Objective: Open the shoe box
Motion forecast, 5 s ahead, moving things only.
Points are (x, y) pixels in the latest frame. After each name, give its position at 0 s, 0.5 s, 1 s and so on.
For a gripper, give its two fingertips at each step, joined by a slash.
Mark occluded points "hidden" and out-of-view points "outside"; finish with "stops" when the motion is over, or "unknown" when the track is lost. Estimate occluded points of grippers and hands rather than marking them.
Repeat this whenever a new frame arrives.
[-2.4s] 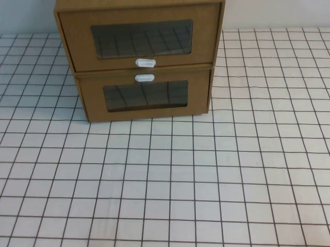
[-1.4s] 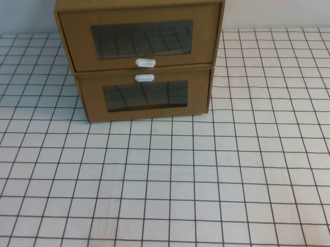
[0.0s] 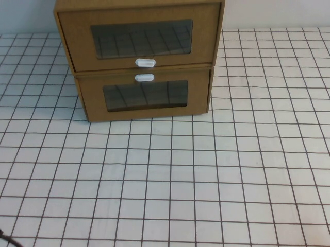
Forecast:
brown cardboard shoe box drawer: (141, 35) (141, 35) (141, 35) (141, 35) (141, 35) (141, 36) (141, 36) (142, 38) (143, 42) stops
right gripper: outside outside outside outside outside outside (264, 108)/(265, 118) (192, 108)/(189, 119) (158, 79)/(152, 96) (151, 67)/(146, 85) (150, 62)/(147, 79)

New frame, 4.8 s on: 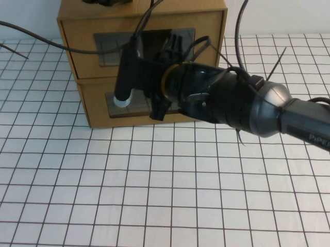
brown cardboard shoe box drawer: (143, 44) (143, 44) (143, 44) (143, 44) (143, 44) (143, 44) (142, 42) (143, 46) (146, 62) (147, 76) (146, 78)
right gripper: (149, 63)/(145, 80) (150, 64)/(146, 80) (148, 65)/(145, 80) (147, 65)/(144, 79) (146, 66)/(144, 77) (145, 66)/(144, 75) (145, 65)/(144, 72) (146, 71)/(145, 78) (151, 109)/(150, 116) (157, 142)/(155, 151) (209, 119)/(205, 133)

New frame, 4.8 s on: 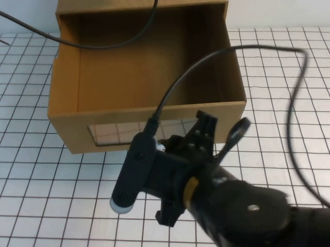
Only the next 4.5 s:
right gripper: (159, 142)/(155, 155) (259, 95)/(254, 110) outside outside outside outside outside outside outside outside

